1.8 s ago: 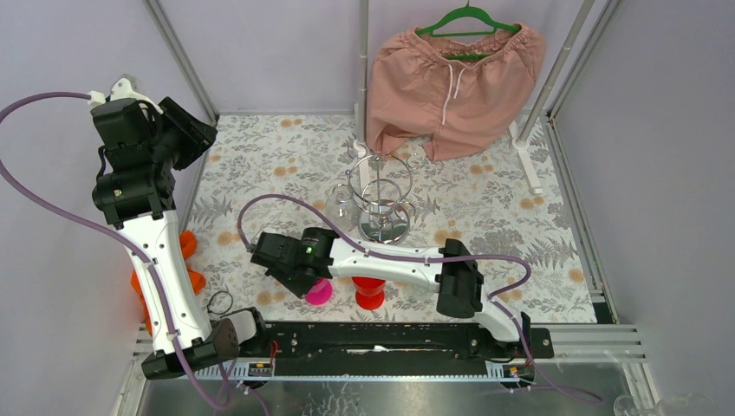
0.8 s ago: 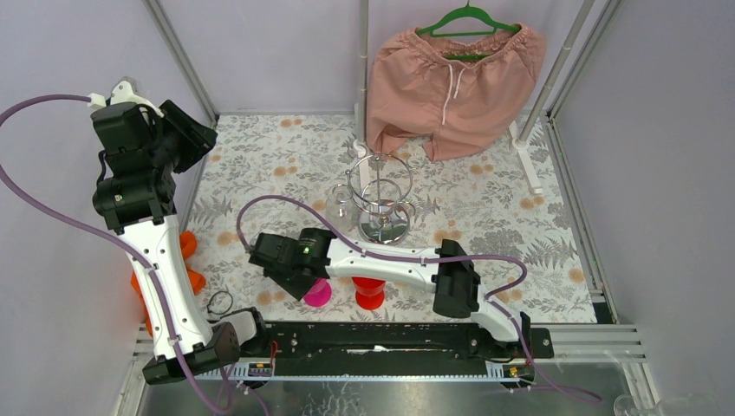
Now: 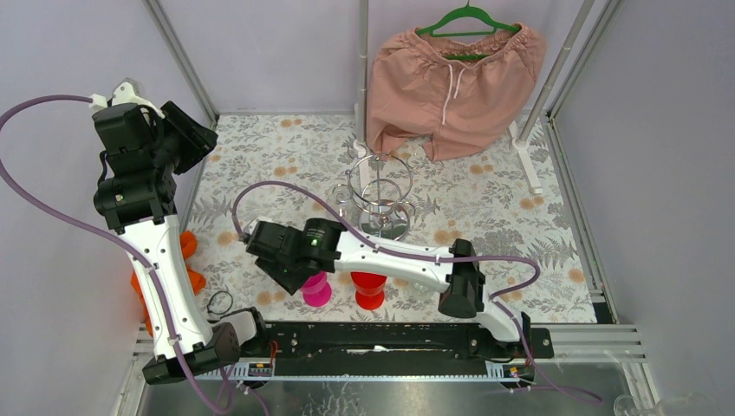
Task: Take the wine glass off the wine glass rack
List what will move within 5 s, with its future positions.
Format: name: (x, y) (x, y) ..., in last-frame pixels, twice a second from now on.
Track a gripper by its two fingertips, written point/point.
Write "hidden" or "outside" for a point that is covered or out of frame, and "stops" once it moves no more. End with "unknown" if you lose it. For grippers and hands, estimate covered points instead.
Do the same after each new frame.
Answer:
robot's left gripper: (198, 145)/(213, 133) (208, 145)/(223, 133) (236, 150)/(248, 140) (271, 166)/(279, 158) (315, 184)/(323, 176) (330, 201)/(339, 195) (336, 201)/(341, 197) (339, 198)/(342, 195) stops
robot's right gripper: (289, 286)/(297, 277) (294, 260)/(303, 250) (340, 221)/(358, 209) (381, 207)/(402, 196) (383, 210)/(403, 200) (388, 205)/(409, 196) (387, 206)/(407, 197) stops

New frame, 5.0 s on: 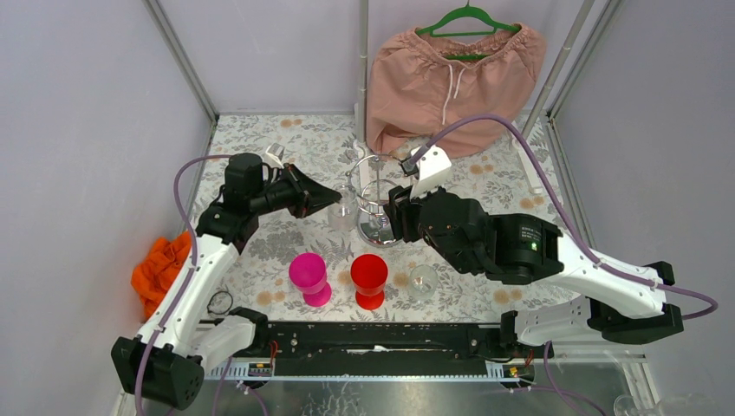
clear wine glass: (341, 211) (333, 208) (324, 206) (313, 173) (322, 129) (338, 90) (345, 76) (346, 73) (346, 70) (351, 68) (362, 78)
robot's left gripper: (342, 196)/(342, 196) (330, 192)/(330, 191) (322, 190)/(322, 190) (309, 162)/(309, 162) (310, 116)/(310, 116) (315, 83)/(315, 83) (313, 73)/(313, 73) (311, 75)/(311, 75) (311, 71)/(311, 71) (319, 69)/(319, 69) (329, 75)/(329, 75)
robot's right gripper: (385, 204)/(402, 196) (386, 205)/(402, 197) (387, 205)/(403, 197) (393, 205)/(409, 199) (411, 189)/(428, 185) (419, 173)/(435, 169) (408, 142)/(425, 138) (419, 110)/(431, 112) (415, 105)/(419, 106) (407, 107)/(405, 110) (414, 93)/(405, 93)

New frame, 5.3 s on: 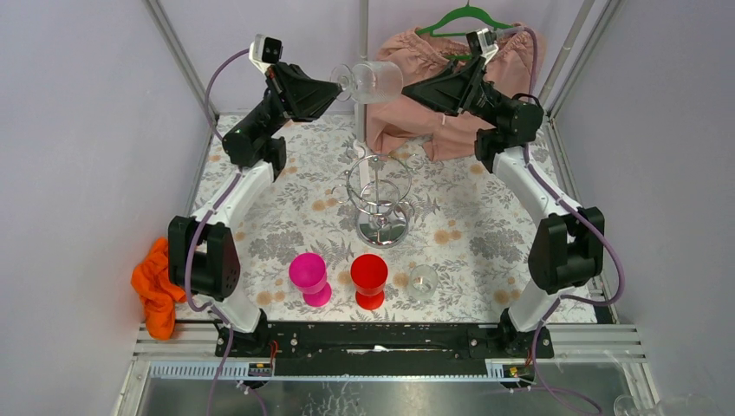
clear wine glass: (367, 83) (378, 87) (387, 90) (391, 88) (394, 91) (401, 105) (398, 114) (353, 132) (303, 172) (285, 194) (268, 226)
robot's left gripper: (335, 80)/(335, 80) (346, 86)/(346, 86) (355, 85)/(355, 85) (355, 82)/(355, 82) (359, 82)/(353, 81) (363, 88)/(352, 85) (338, 44)/(340, 37) (233, 79)/(243, 69) (182, 125)/(194, 113) (191, 146)/(204, 134) (175, 155)/(189, 143)
robot's right gripper: (415, 88)/(404, 88) (416, 77)/(400, 81) (400, 84)/(390, 88) (401, 83)/(397, 84) (404, 85)/(400, 86) (412, 106)/(409, 105) (410, 111)/(410, 110) (345, 130)/(347, 130) (296, 175)/(299, 174) (278, 196)/(281, 194) (259, 236)/(262, 233)

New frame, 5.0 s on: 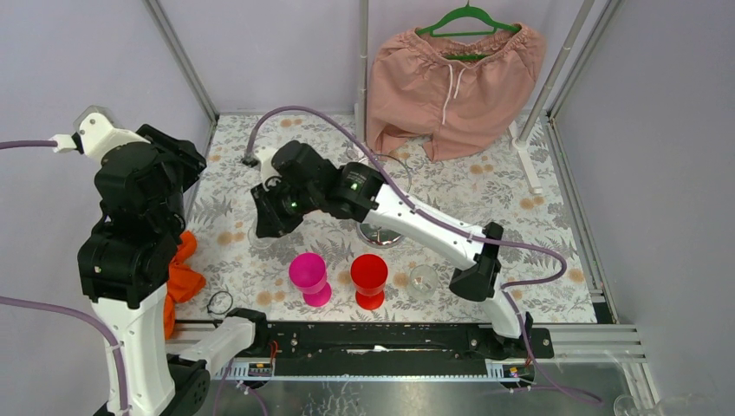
clear wine glass: (268, 225) (269, 232) (279, 231) hidden hidden hidden hidden hidden hidden (473, 266) (471, 272)
robot's left gripper: (176, 154)/(189, 142) (175, 158)/(189, 145) (182, 159)/(196, 147) (206, 155)/(220, 145) (235, 149)/(248, 140) (262, 142)/(275, 135) (265, 140)/(279, 133) (267, 147)/(281, 140) (270, 149)/(284, 142) stops
robot's right gripper: (259, 233)/(262, 231) (260, 241)/(263, 238) (289, 218)/(293, 214) (383, 158)/(389, 156) (506, 167)/(512, 167) (497, 170)/(502, 170) (477, 197)/(481, 198) (474, 230)/(479, 230) (465, 252)/(469, 252) (462, 267)/(465, 267) (458, 271)/(462, 271)

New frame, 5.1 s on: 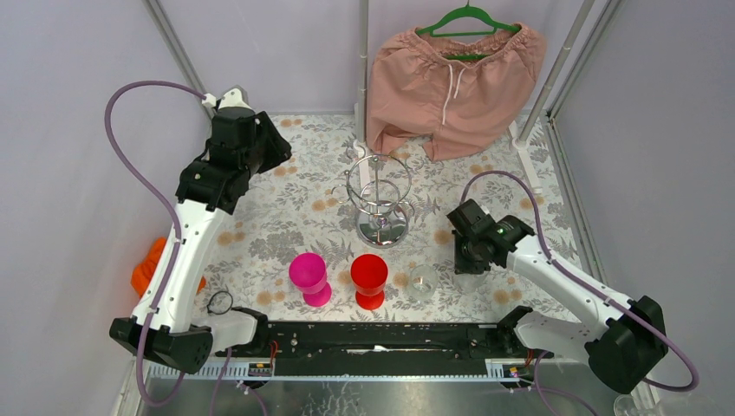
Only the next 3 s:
robot's right gripper: (458, 271)/(462, 272) (459, 276)/(463, 276) (458, 275)/(462, 275) (458, 276)/(466, 277) (459, 267)/(468, 269) (458, 220)/(475, 223) (467, 185)/(493, 190)

